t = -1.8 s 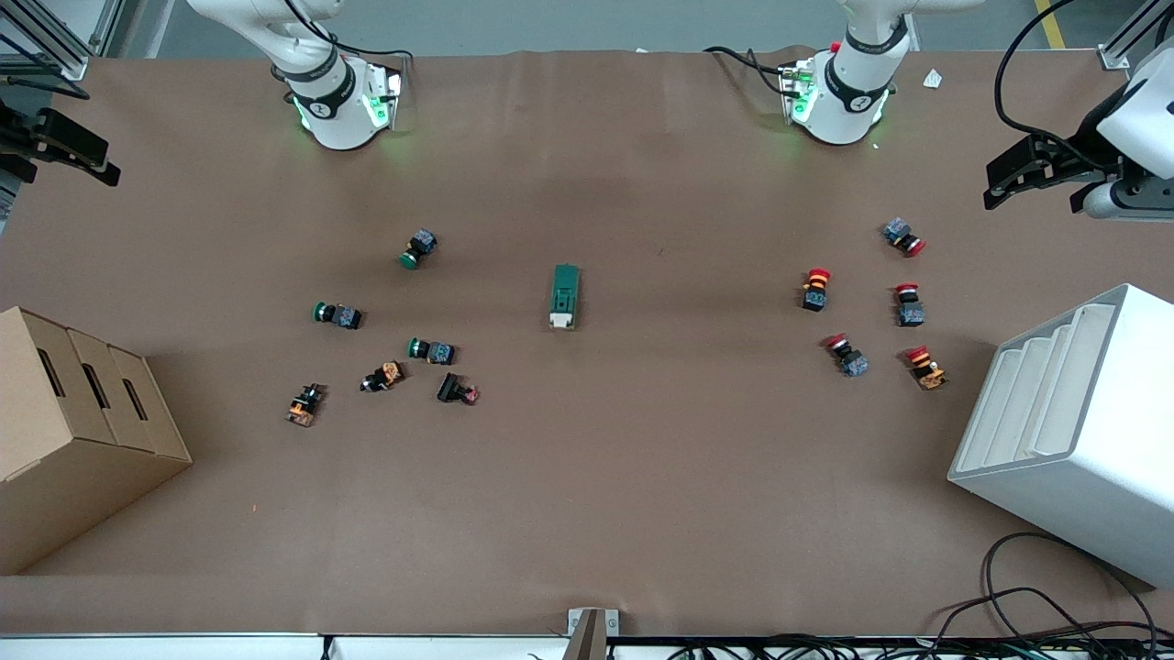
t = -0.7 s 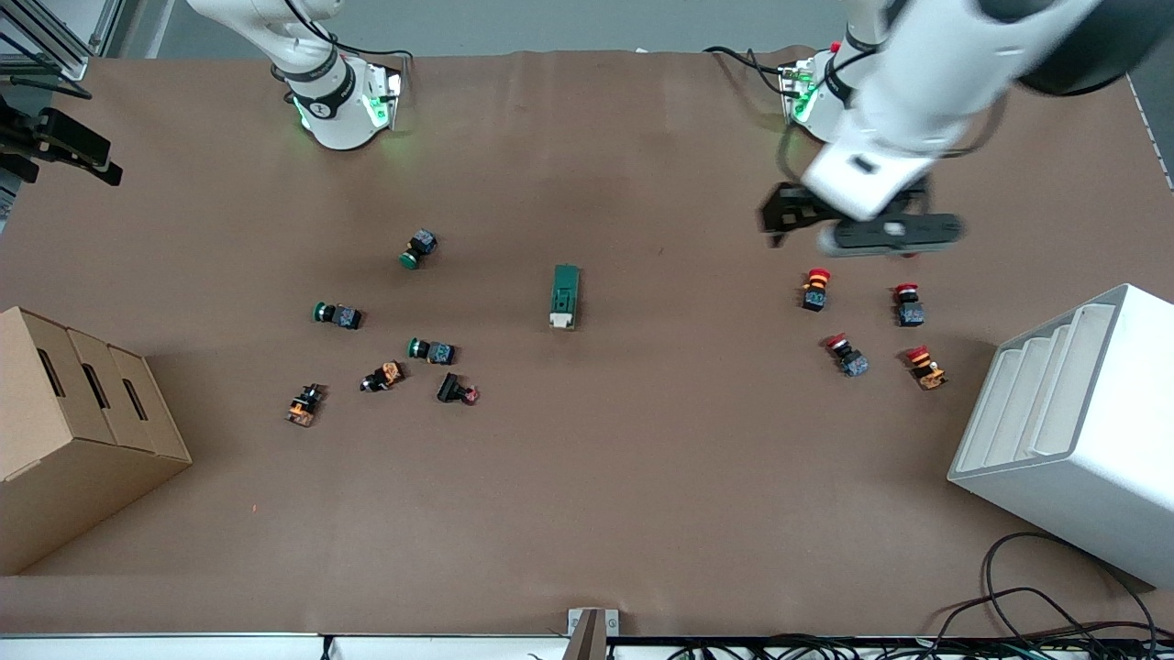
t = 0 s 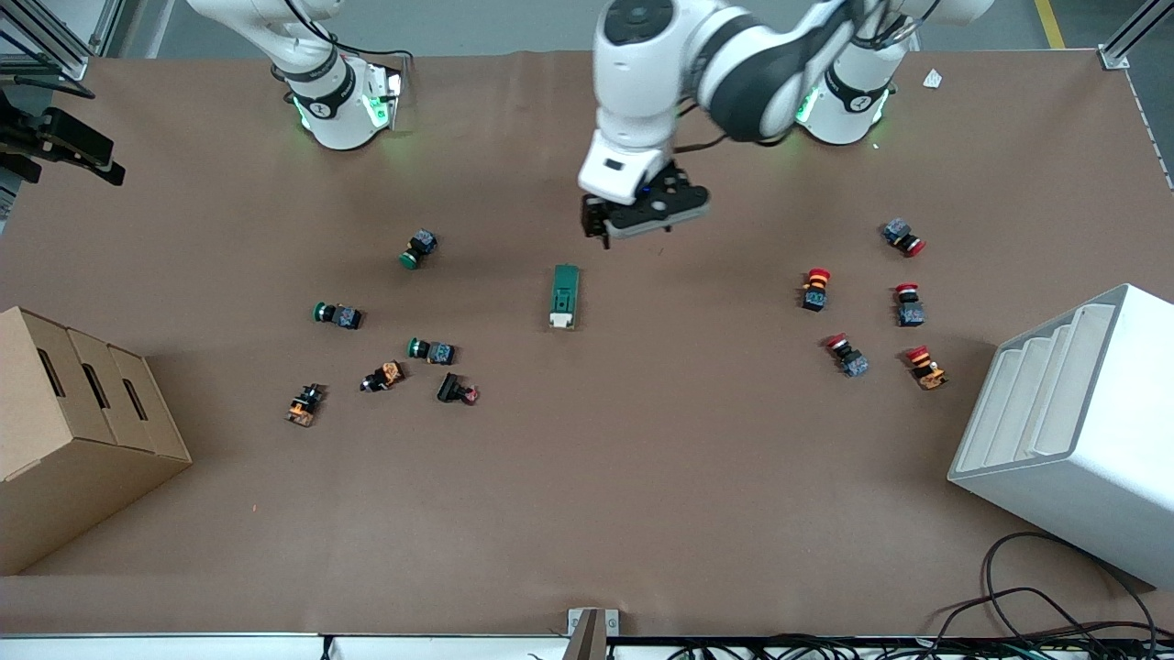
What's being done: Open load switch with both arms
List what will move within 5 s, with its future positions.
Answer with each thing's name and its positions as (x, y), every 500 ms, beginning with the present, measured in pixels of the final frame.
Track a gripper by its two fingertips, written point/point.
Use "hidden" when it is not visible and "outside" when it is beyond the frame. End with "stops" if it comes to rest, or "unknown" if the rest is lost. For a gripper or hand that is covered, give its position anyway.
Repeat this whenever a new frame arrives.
robot's left gripper: (607, 245)/(663, 229) (560, 246)/(608, 229) (541, 245)/(586, 236) (541, 252)/(586, 250) (546, 265)/(590, 266) stops
robot's right gripper: (43, 177)/(121, 178) (42, 178)/(120, 179) (78, 226)/(150, 228) (123, 279)/(189, 281) (223, 277)/(284, 297) (349, 290)/(393, 330) (473, 300)/(495, 347) (529, 303)/(536, 350) (549, 288)/(556, 334) (559, 278)/(566, 324) (558, 262)/(568, 309)

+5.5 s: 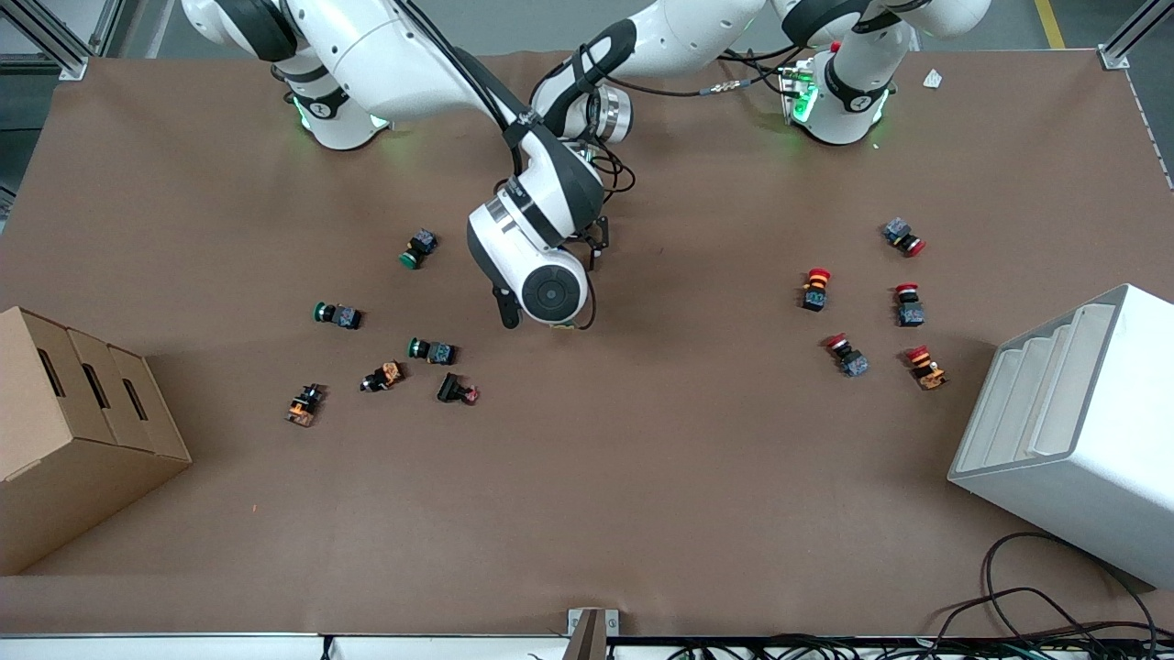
robot's left gripper: (547, 267)/(590, 270) (547, 267)/(590, 270) (547, 267)/(590, 270) (547, 267)/(590, 270) (547, 267)/(590, 270) (546, 267)/(589, 270) (546, 267)/(589, 270) (545, 268)/(588, 271) (541, 255)/(587, 249) (539, 266)/(590, 248) (612, 318)/(668, 292)
robot's right gripper: (553, 241)/(565, 289) (554, 232)/(567, 279) (550, 230)/(562, 276) (547, 227)/(559, 272) (547, 227)/(559, 272) (548, 227)/(560, 271) (541, 234)/(556, 279) (461, 283)/(494, 326) (292, 317)/(348, 341) (144, 336)/(211, 338) (105, 340)/(173, 340)

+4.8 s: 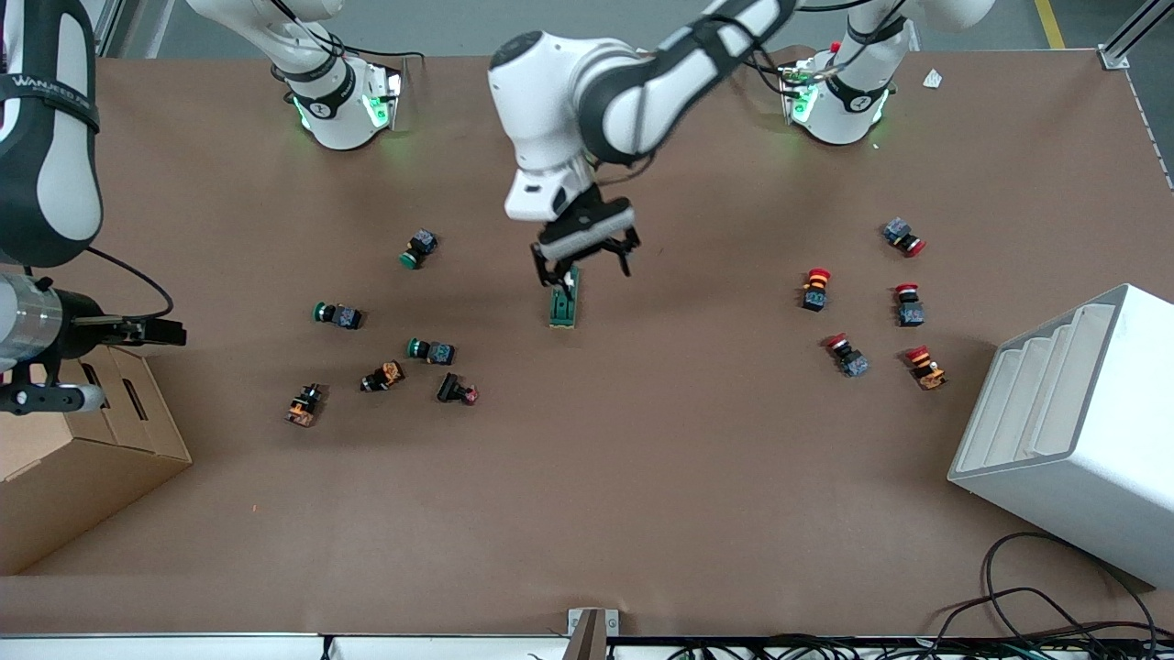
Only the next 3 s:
robot's left gripper: (573, 299)/(625, 276) (671, 333)/(730, 304) (783, 344)/(850, 316) (917, 296)/(994, 279) (976, 227)/(1056, 220) (982, 186)/(1062, 187) (967, 183)/(1046, 186)
robot's right gripper: (114, 338)/(182, 338) (100, 340)/(169, 340) (94, 315)/(165, 315) (89, 275)/(162, 274) (67, 216)/(144, 214) (52, 194)/(131, 193) (43, 189)/(122, 187)

